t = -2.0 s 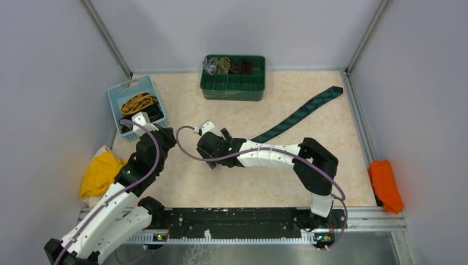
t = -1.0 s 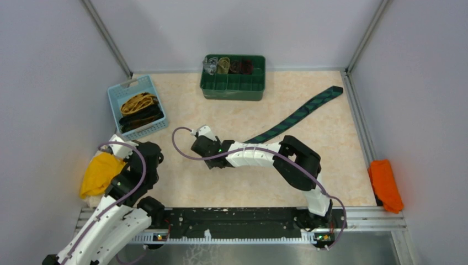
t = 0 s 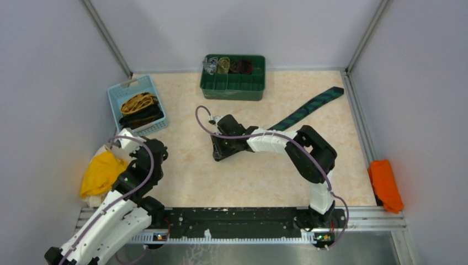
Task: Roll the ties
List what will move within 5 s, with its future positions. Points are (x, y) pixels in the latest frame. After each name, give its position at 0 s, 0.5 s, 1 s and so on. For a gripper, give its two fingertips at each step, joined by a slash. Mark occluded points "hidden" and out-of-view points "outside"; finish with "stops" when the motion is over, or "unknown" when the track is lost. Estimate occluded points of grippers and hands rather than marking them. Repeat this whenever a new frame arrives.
green and navy striped tie: (282, 127) (274, 130) (274, 130) (276, 128) (278, 126) (280, 125) stops
robot's left gripper: (155, 140)/(155, 140) (166, 137)/(166, 137) (166, 136)/(166, 136) (178, 135)/(178, 135) (196, 135)/(196, 135) (216, 144)/(216, 144) (225, 153)/(225, 153) (226, 151)/(226, 151) (227, 150)/(227, 150) (221, 138)/(221, 138) (180, 130)/(180, 130)
robot's right gripper: (213, 157)/(216, 155) (206, 159)/(208, 159) (207, 160)/(209, 160) (219, 157)/(221, 157) (224, 154)/(227, 154) (228, 151)/(229, 150) (228, 150)/(229, 150) (228, 149)/(236, 147) (237, 149)/(241, 147) (234, 141)/(239, 139) (221, 152)/(229, 147)

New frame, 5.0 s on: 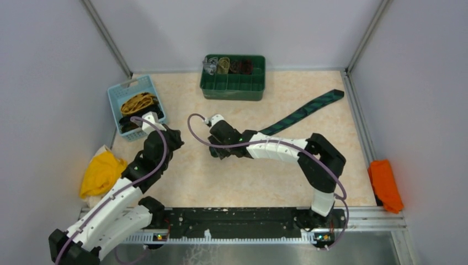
robot's left gripper: (178, 131)/(178, 131) (165, 136)/(165, 136) (165, 138)/(165, 138) (171, 137)/(171, 137) (196, 134)/(196, 134) (217, 138)/(217, 138) (227, 146)/(227, 146) (228, 148)/(228, 148) stops
robot's right gripper: (219, 152)/(227, 146) (207, 151)/(215, 146) (207, 155)/(208, 154) (209, 158)/(210, 157) (217, 152)/(218, 152) (227, 149)/(228, 149) (233, 149)/(234, 148) (233, 147)/(235, 146) (232, 146)/(234, 145) (231, 144)/(237, 142) (238, 140)/(243, 138)

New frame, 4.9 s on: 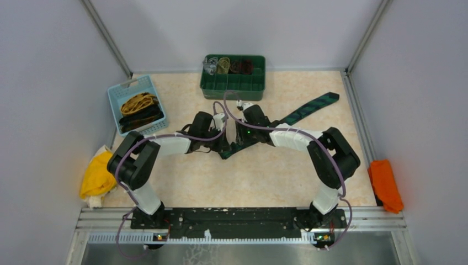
green and navy striped tie: (281, 124) (281, 125) (281, 125) (281, 125) (281, 125) (280, 126) (274, 128) stops
robot's left gripper: (231, 149)/(231, 149) (233, 142)/(233, 142) (192, 121)/(192, 121) (172, 129)/(172, 129) (171, 129)/(171, 129) (169, 129)/(169, 129) (166, 129)/(166, 129) (174, 128)/(174, 128) (190, 125)/(190, 125) (205, 122)/(205, 122) (214, 127)/(214, 127)
robot's right gripper: (237, 140)/(243, 138) (241, 141)/(248, 139) (227, 150)/(236, 144) (218, 154)/(226, 146) (222, 155)/(230, 148) (223, 153)/(226, 151) (212, 152)/(214, 151) (217, 154)/(219, 154) (228, 148)/(230, 149) (232, 148)/(237, 149) (237, 147)/(242, 146)

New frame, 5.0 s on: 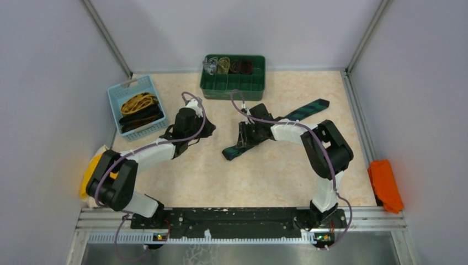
green and navy striped tie: (276, 127) (276, 127) (276, 128) (276, 128) (276, 128) (276, 128) (276, 128) (276, 128) (276, 128) (267, 132) (264, 134)
robot's left gripper: (215, 127)/(215, 127) (228, 133)/(228, 133) (230, 140)/(230, 140) (231, 143)/(231, 143) (229, 140)/(229, 140) (197, 122)/(197, 122) (177, 130)/(177, 130) (177, 131)/(177, 131) (178, 130)/(178, 130) (180, 128)/(180, 128) (191, 126)/(191, 126)
robot's right gripper: (237, 147)/(241, 147) (235, 142)/(241, 140) (241, 161)/(241, 161) (233, 159)/(233, 159) (232, 157)/(232, 157) (231, 154)/(238, 149) (221, 156)/(229, 148) (224, 157)/(232, 148) (227, 150)/(230, 147) (213, 154)/(216, 152) (219, 159)/(221, 159)

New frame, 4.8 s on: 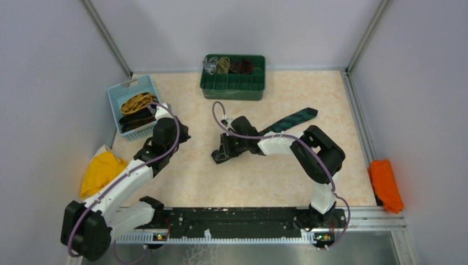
robot's left gripper: (187, 127)/(187, 127) (197, 122)/(197, 122) (202, 123)/(202, 123) (208, 123)/(208, 123) (211, 124)/(211, 124) (219, 128)/(219, 128) (229, 130)/(229, 130) (231, 133)/(231, 133) (231, 135)/(231, 135) stops
robot's right gripper: (217, 159)/(219, 158) (218, 155)/(219, 156) (221, 159)/(222, 160) (228, 155)/(229, 156) (233, 155)/(234, 155) (237, 152)/(239, 152) (237, 149)/(243, 149) (242, 146)/(245, 145) (240, 163)/(241, 163) (231, 156)/(231, 156) (228, 153)/(229, 153)

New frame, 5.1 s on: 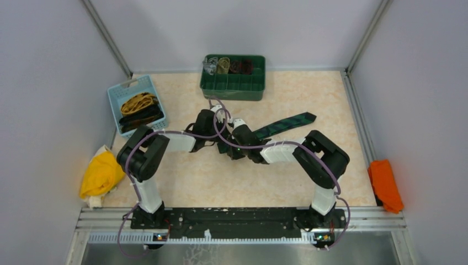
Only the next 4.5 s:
robot's left gripper: (231, 136)/(231, 136) (216, 124)/(216, 124) (178, 119)/(178, 119) (176, 122)/(176, 122) (177, 122)/(177, 122) (175, 122)/(175, 122) (172, 119)/(172, 119) (194, 121)/(194, 121) (222, 117)/(222, 117) (232, 128)/(232, 128)
robot's right gripper: (228, 153)/(229, 153) (238, 152)/(241, 151) (221, 150)/(231, 142) (219, 151)/(230, 140) (217, 152)/(228, 143) (223, 147)/(231, 142) (223, 148)/(228, 144) (217, 148)/(232, 138) (235, 149)/(235, 149) (237, 159)/(237, 159)

